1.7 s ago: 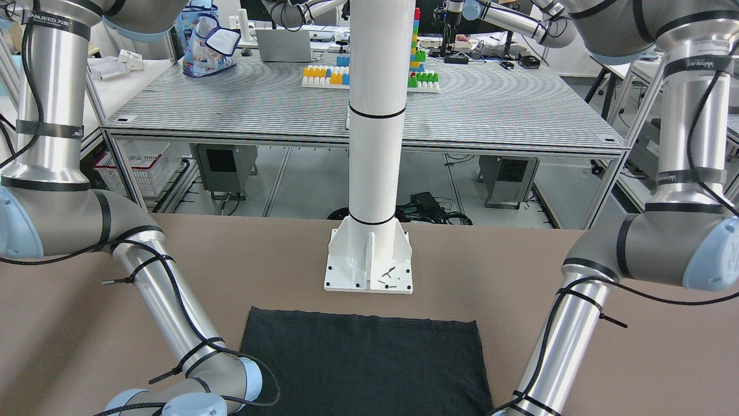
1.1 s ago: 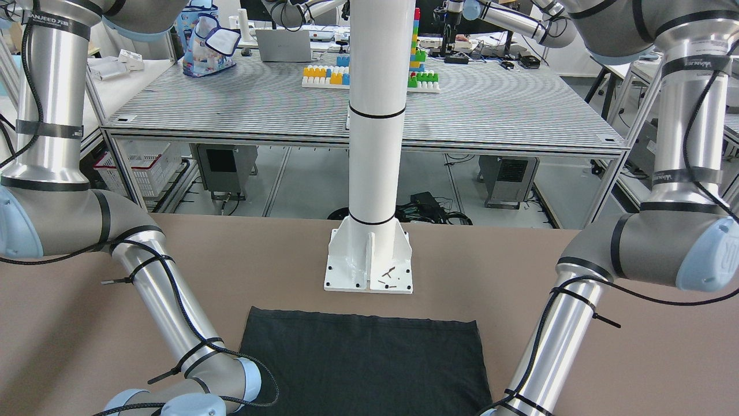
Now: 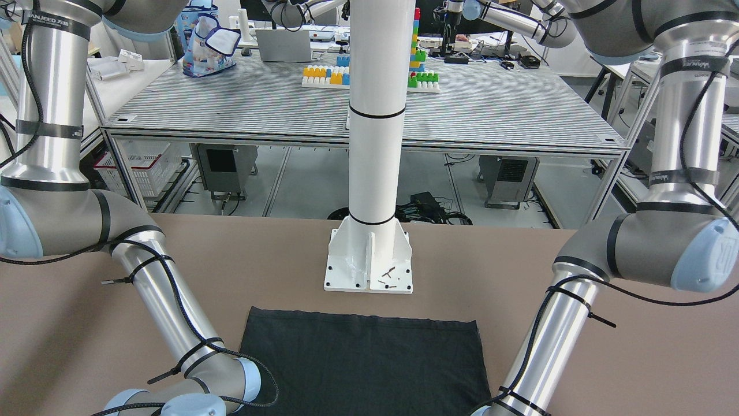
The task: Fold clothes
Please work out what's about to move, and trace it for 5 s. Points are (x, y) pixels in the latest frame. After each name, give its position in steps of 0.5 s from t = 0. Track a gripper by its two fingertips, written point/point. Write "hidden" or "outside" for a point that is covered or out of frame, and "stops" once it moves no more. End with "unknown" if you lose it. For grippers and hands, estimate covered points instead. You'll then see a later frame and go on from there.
left gripper: outside outside outside outside outside outside (261, 349)/(222, 359) (264, 332)/(229, 342) (269, 321)/(237, 329) (274, 320)/(243, 327) (277, 319)/(249, 325)
right gripper: outside outside outside outside outside outside (498, 396)/(529, 411) (495, 383)/(526, 398) (492, 374)/(524, 389) stops

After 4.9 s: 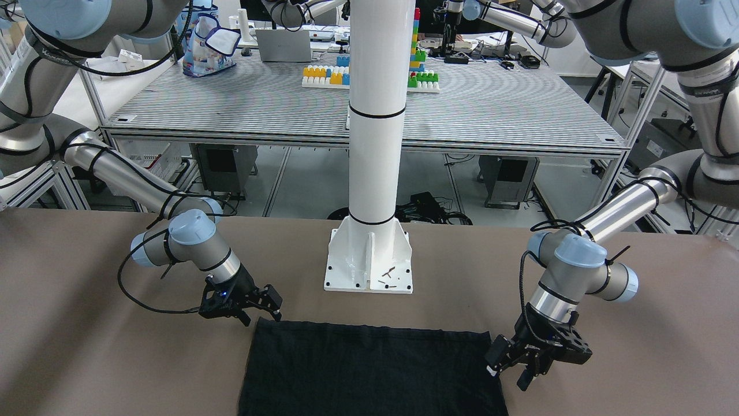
black T-shirt: (372, 376) (372, 376) (372, 376) (372, 376) (372, 376) (372, 376) (372, 376) (372, 376) (373, 374) (374, 370) (374, 358)
left gripper: (278, 319)/(247, 325) (273, 321)/(256, 324) (269, 322)/(264, 324) (269, 322)/(264, 323) (269, 321)/(264, 322) (269, 321)/(264, 322) (268, 321)/(263, 322) (269, 321)/(265, 322) (271, 319)/(267, 320) (274, 312)/(271, 313) (274, 285)/(271, 286)
right gripper: (491, 373)/(522, 388) (491, 374)/(522, 389) (490, 374)/(522, 389) (487, 365)/(518, 379) (484, 356)/(515, 370) (479, 345)/(509, 357) (473, 334)/(502, 344) (476, 334)/(496, 341) (478, 329)/(490, 334) (479, 313)/(486, 317) (481, 290)/(484, 293)

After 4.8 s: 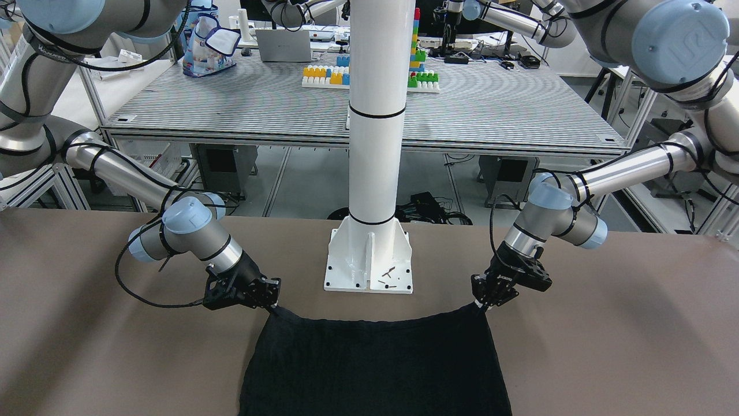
black T-shirt: (375, 369) (372, 346) (369, 333) (366, 336) (364, 339) (362, 344) (361, 358) (359, 372) (358, 384) (359, 387) (360, 391)
left gripper: (276, 309)/(273, 310) (271, 260)/(268, 262) (265, 231)/(262, 233) (255, 241)/(253, 243) (245, 250)/(243, 254) (237, 270)/(234, 273) (231, 320)/(227, 323) (226, 371)/(220, 373) (222, 414)/(215, 415) outside outside
right gripper: (479, 305)/(484, 309) (482, 274)/(485, 277) (483, 255)/(486, 259) (482, 263)/(485, 266) (480, 270)/(483, 273) (481, 286)/(485, 289) (487, 331)/(492, 333) (493, 376)/(500, 377) (499, 414)/(507, 415) outside outside

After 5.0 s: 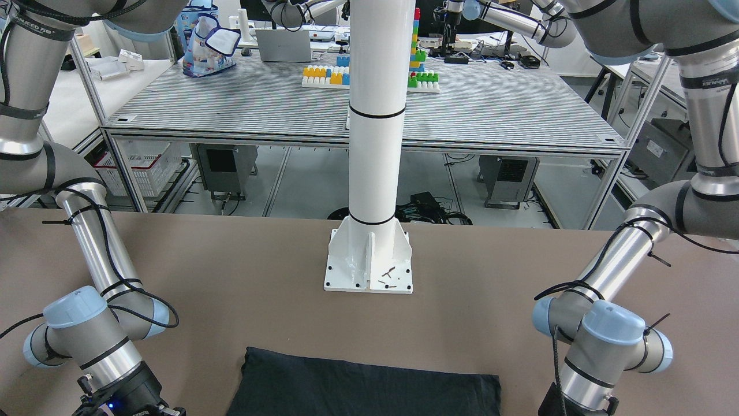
left gripper: outside outside outside outside outside outside outside outside (247, 379)/(219, 379) (253, 366)/(230, 366) (251, 362)/(235, 363)

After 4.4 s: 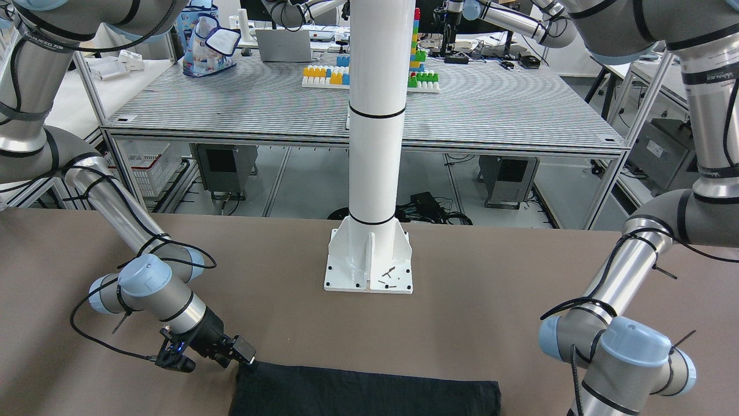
black T-shirt: (360, 395) (360, 395) (359, 394) (358, 393) (354, 383) (349, 373) (344, 364) stops
left gripper: (253, 366)/(229, 366) (251, 363)/(234, 363) (250, 360)/(239, 361) (252, 353)/(246, 354) (275, 325)/(265, 328) (298, 298)/(283, 302) (319, 273)/(299, 279) (302, 298)/(276, 305) (294, 310)/(265, 316) (287, 320)/(257, 326) (286, 320)/(256, 326)
right gripper: outside outside outside outside outside outside outside (520, 415)/(557, 415) (500, 402)/(535, 407) (478, 388)/(509, 398) (485, 387)/(516, 397)

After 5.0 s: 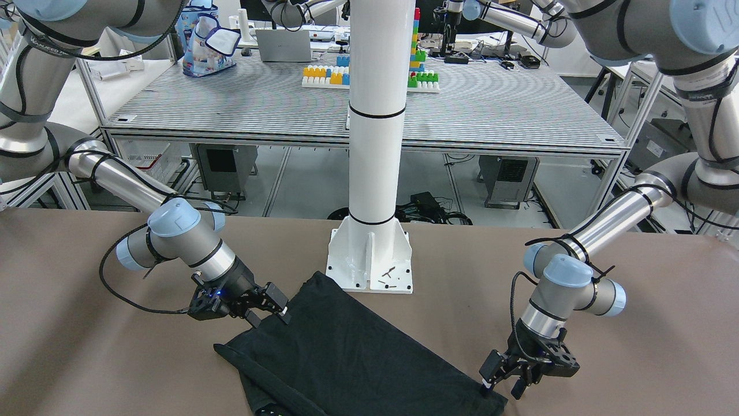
black T-shirt: (344, 364) (344, 364) (343, 364) (344, 365) (348, 367) (352, 369) (349, 372) stops
left gripper: (286, 320)/(256, 326) (287, 321)/(257, 327) (287, 322)/(257, 328) (288, 323)/(258, 329) (288, 323)/(258, 330) (289, 324)/(259, 330) (289, 325)/(258, 331) (289, 326)/(258, 331) (293, 327)/(261, 334) (305, 331)/(271, 342) (311, 344)/(274, 356)
right gripper: (485, 387)/(516, 398) (484, 385)/(505, 392) (482, 383)/(494, 387) (482, 381)/(487, 384) outside outside outside outside outside outside outside

